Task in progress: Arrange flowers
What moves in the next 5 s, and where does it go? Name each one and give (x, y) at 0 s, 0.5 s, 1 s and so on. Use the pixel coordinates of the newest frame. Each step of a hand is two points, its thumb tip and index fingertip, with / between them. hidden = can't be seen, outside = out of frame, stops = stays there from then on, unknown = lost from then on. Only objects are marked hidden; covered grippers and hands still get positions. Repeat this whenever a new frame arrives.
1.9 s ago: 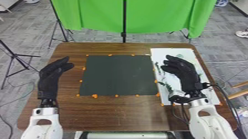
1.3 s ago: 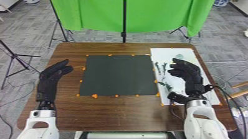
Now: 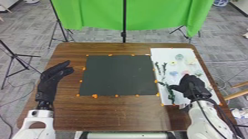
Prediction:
green leafy sprig: (169, 90) (169, 90) (169, 85) (170, 79) (152, 77) (122, 78) (103, 79) (102, 83) (100, 84) (98, 85) (97, 85)
left hand: (73, 70)/(69, 61) (74, 71)/(70, 61) (73, 71)/(69, 62) (72, 71)/(68, 62) (69, 72)/(65, 63) (64, 74)/(61, 65) (64, 75)/(61, 67) (72, 76)/(69, 67) stops
right hand: (169, 87)/(181, 82) (167, 95)/(174, 93) (166, 88)/(173, 86) (165, 81)/(171, 79) (147, 78)/(153, 76) (119, 78)/(123, 75) (101, 80)/(105, 76) (99, 84)/(103, 80) (99, 85)/(103, 80) (96, 83)/(102, 81) (97, 85)/(103, 82)

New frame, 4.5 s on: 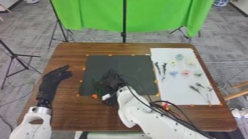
thin branching stem with pale buds: (203, 91) (203, 91) (203, 91) (203, 91) (203, 91) (203, 91) (203, 91) (203, 91) (203, 91) (202, 85) (179, 73)
left hand: (72, 74)/(69, 66) (72, 74)/(68, 65) (71, 74)/(68, 65) (69, 74)/(65, 65) (59, 74)/(55, 66) (49, 74)/(45, 66) (44, 74)/(41, 66) (49, 76)/(46, 68) (51, 77)/(48, 69) (53, 77)/(50, 69) (53, 77)/(50, 69)
right hand: (96, 83)/(102, 81) (97, 85)/(103, 82) (97, 87)/(103, 83) (104, 86)/(110, 81) (133, 75)/(142, 71) (163, 64)/(174, 61) (191, 66)/(202, 65) (196, 84)/(206, 81) (199, 91)/(207, 88) (201, 85)/(208, 82) (180, 73)/(186, 70)

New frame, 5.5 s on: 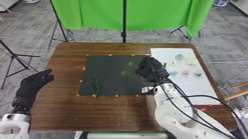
thin branching stem with pale buds: (134, 71) (120, 75) (115, 81) (114, 82) (113, 85) stops
right hand: (136, 71)/(140, 68) (120, 73)/(124, 70) (115, 79)/(119, 76) (112, 80)/(117, 77) (111, 79)/(118, 76) (111, 77)/(120, 73) (113, 92)/(119, 89) (113, 94)/(117, 94) (113, 92)/(116, 95) (128, 82)/(134, 83) (147, 69)/(156, 68)

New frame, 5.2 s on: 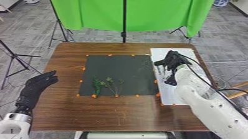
dark green forked sprig: (161, 70) (161, 70) (161, 70) (161, 71) (159, 72) (155, 67) (142, 76) (135, 82) (134, 83) stops
right hand: (154, 64)/(165, 61) (155, 68)/(166, 65) (154, 71)/(163, 68) (157, 74)/(161, 70) (156, 74)/(159, 70) (152, 67)/(156, 65) (139, 77)/(143, 73) (134, 85)/(137, 80) (132, 85)/(136, 81) (132, 82)/(138, 78) (136, 77)/(143, 72)

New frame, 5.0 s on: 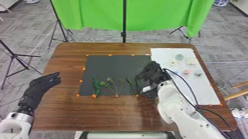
light blue flower: (174, 73) (174, 73) hidden hidden hidden hidden (107, 63) (84, 75) hidden (83, 85) (82, 85)
left hand: (61, 80)/(60, 73) (61, 80)/(60, 73) (62, 80)/(60, 72) (62, 80)/(60, 72) (61, 80)/(60, 72) (51, 77)/(48, 69) (49, 78)/(45, 68) (54, 76)/(50, 67) (59, 76)/(56, 67) (61, 77)/(58, 68) (62, 78)/(58, 69)
right hand: (136, 77)/(143, 72) (167, 67)/(175, 65) (167, 75)/(173, 71) (169, 74)/(173, 71) (171, 75)/(174, 72) (158, 60)/(161, 58) (106, 62)/(107, 58) (83, 74)/(82, 69) (79, 86)/(77, 81) (81, 86)/(79, 82) (83, 85)/(81, 79)

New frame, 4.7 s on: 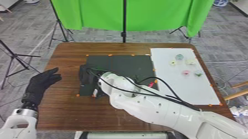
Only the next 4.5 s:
left hand: (62, 78)/(58, 68) (62, 78)/(59, 69) (50, 82)/(46, 73) (46, 86)/(41, 77) (48, 87)/(43, 77) (48, 86)/(45, 77) (48, 86)/(45, 77) (48, 86)/(44, 77) stops
right hand: (83, 84)/(81, 80) (83, 86)/(81, 79) (82, 82)/(79, 76) (74, 88)/(71, 81) (73, 94)/(72, 87) (80, 94)/(79, 86) (79, 85)/(78, 79) (98, 78)/(97, 73) (131, 75)/(133, 69) (165, 71)/(169, 65)

